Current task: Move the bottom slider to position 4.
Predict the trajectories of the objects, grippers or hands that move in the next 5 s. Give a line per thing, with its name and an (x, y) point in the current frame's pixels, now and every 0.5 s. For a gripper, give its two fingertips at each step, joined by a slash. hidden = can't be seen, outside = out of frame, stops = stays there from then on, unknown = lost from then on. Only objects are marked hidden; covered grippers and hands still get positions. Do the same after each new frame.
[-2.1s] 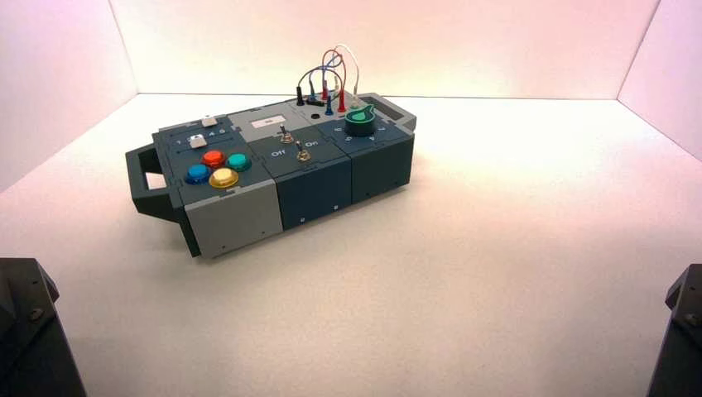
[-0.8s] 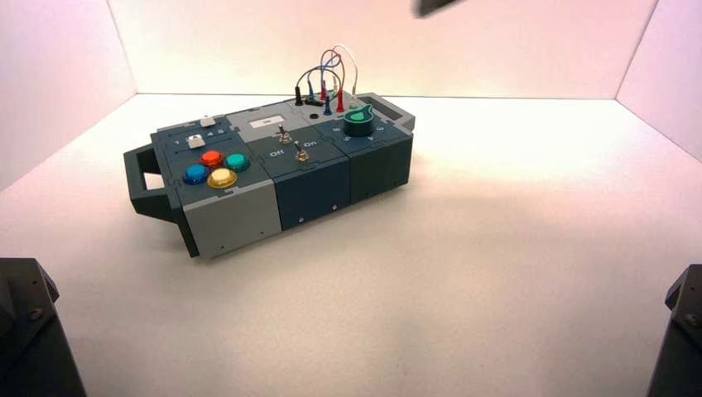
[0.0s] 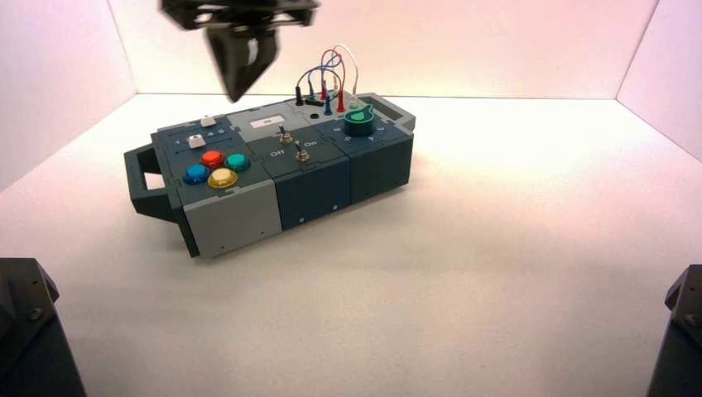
robot's right gripper: (217, 94)/(218, 94) (165, 108)/(165, 108) (141, 122)/(141, 122) (145, 134)/(145, 134) (158, 136)/(158, 136) (165, 135)/(165, 135) (166, 138)/(166, 138) stops

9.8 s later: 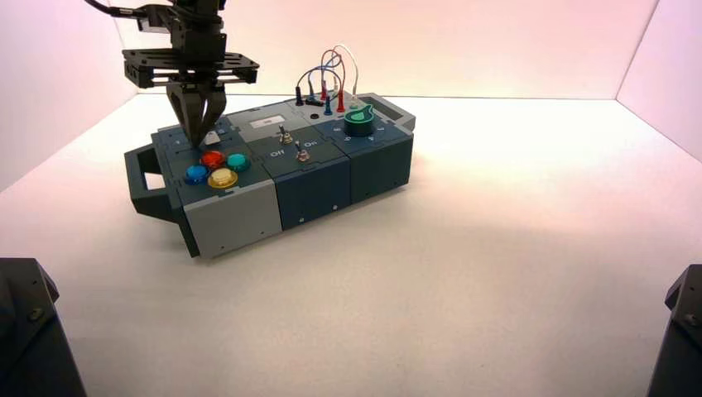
robot's right gripper: (181, 142)/(181, 142) (184, 140)/(184, 140) (171, 135)/(172, 135) (144, 119)/(144, 119) (180, 112)/(180, 112) (191, 107)/(191, 107) (200, 113)/(201, 113) (216, 102)/(216, 102) (222, 116)/(222, 116) (216, 125)/(216, 125) (214, 126)/(214, 126)

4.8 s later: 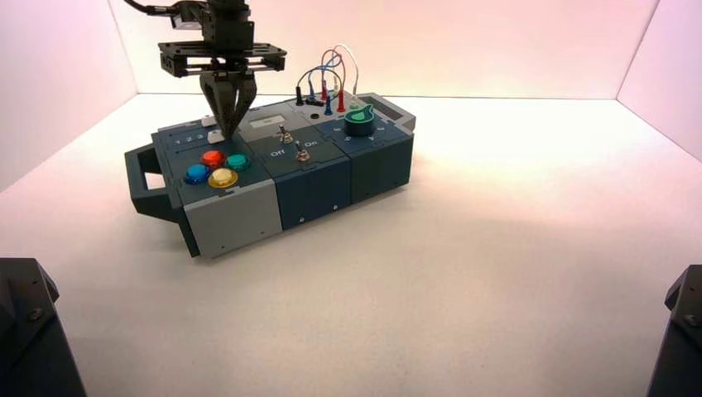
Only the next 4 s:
robot's right gripper: (214, 129)/(215, 129) (218, 132)/(218, 131) (214, 132)/(215, 132) (214, 132)/(214, 132) (215, 133)/(215, 133) (215, 134)/(215, 134) (214, 134)/(214, 134) (214, 134)/(214, 134) (243, 123)/(244, 123)

